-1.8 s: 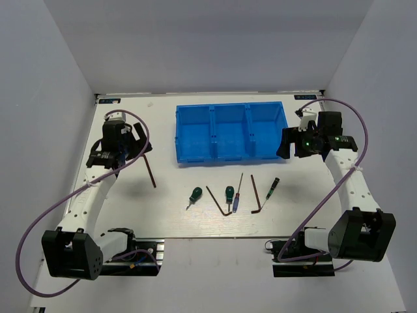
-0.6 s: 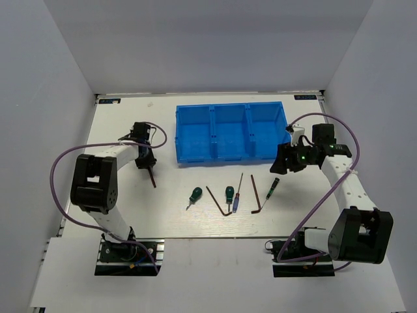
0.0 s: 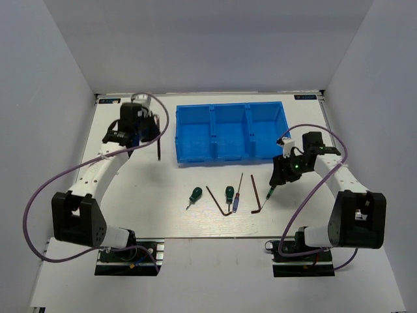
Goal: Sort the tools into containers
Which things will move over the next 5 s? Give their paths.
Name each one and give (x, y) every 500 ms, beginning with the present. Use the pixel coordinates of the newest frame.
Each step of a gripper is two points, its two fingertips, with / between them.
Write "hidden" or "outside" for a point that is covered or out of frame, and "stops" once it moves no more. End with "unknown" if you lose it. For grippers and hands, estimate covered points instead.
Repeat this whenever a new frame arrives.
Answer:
large brown hex key: (158, 139) (182, 142) (196, 142) stops
thin brown hex key: (218, 202) (218, 202) (218, 202) (218, 202) (218, 202) (218, 202) (219, 202) (219, 203) (207, 172) (188, 133) (191, 137)
brown hex key: (255, 195) (255, 195) (258, 195) (257, 186) (230, 151) (197, 130) (189, 140) (186, 141) stops
robot's left gripper: (159, 133)/(160, 133) (191, 131)/(192, 131) (190, 127)/(200, 127) (196, 161)/(205, 162) (205, 193)/(215, 194) (208, 202)/(219, 201) (212, 205)/(220, 204) (222, 205)/(222, 205) (214, 177)/(214, 177) (185, 131)/(185, 131) (180, 130)/(191, 129)
robot's right gripper: (270, 183)/(278, 181) (258, 189)/(268, 185) (253, 184)/(259, 181) (256, 188)/(256, 188) (216, 128)/(216, 128) (194, 115)/(198, 114) (214, 113)/(225, 113) (247, 125)/(257, 126) (259, 149)/(259, 149) (266, 183)/(276, 180) (272, 190)/(285, 186)

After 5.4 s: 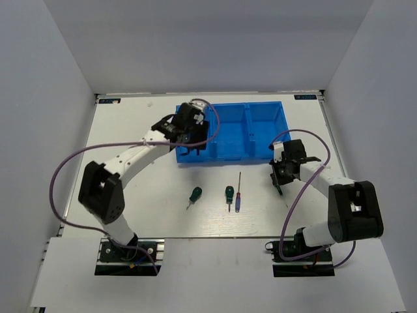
blue three-compartment bin: (231, 132) (231, 132) (231, 132) (231, 132) (230, 129) (227, 122) (224, 119) (223, 119) (221, 122) (222, 127) (223, 131)
thin black-green screwdriver: (279, 190) (261, 168) (233, 140) (229, 141) (230, 138) (231, 133) (231, 129) (230, 129) (227, 130) (229, 135) (232, 138)
blue-handled screwdriver: (238, 194) (238, 194) (238, 194) (238, 193) (239, 170) (239, 136) (234, 121) (228, 117) (224, 128) (226, 134) (229, 137)
robot's left gripper: (193, 143)/(205, 146) (217, 177)/(229, 183) (241, 188)/(252, 195) (234, 189)/(244, 196) (238, 188)/(239, 189) (232, 130)/(234, 130) (232, 122)/(233, 122) (221, 116)/(234, 115) (223, 136)/(230, 136) (221, 148)/(228, 149) (227, 150)/(236, 151)
robot's right gripper: (276, 183)/(276, 182) (255, 150)/(256, 149) (229, 132)/(238, 130) (256, 123)/(266, 122) (282, 139)/(284, 140) (274, 176)/(283, 174) (272, 180)/(279, 177) (270, 179)/(278, 177) stops

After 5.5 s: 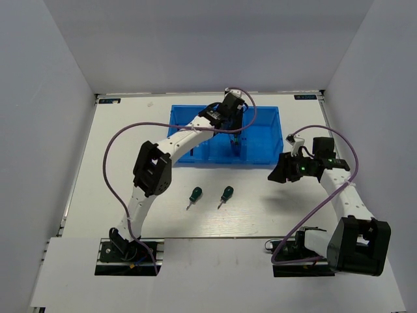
stubby green screwdriver: (226, 196) (226, 196) (226, 196) (230, 201) (233, 203) (232, 193) (237, 183) (259, 149) (255, 131) (253, 130) hidden
stubby green screwdriver: (194, 197) (194, 197) (194, 197) (194, 197) (194, 197) (194, 197) (194, 197) (194, 197) (202, 193) (232, 168) (261, 140)
robot's left gripper: (227, 129)/(237, 130) (179, 157)/(192, 159) (165, 186)/(181, 186) (168, 191)/(183, 191) (174, 190)/(189, 191) (182, 188)/(196, 190) (189, 189)/(203, 192) (186, 194)/(200, 199) (191, 192)/(198, 195) (243, 150)/(250, 154) (258, 140)/(271, 146)
robot's right gripper: (268, 177)/(277, 175) (241, 197)/(248, 188) (236, 198)/(227, 179) (234, 197)/(221, 185) (233, 210)/(223, 199) (230, 199)/(227, 195) (232, 188)/(230, 184) (257, 147)/(258, 142) (252, 137)/(258, 130) (281, 146)/(281, 146) (285, 161)/(299, 158)

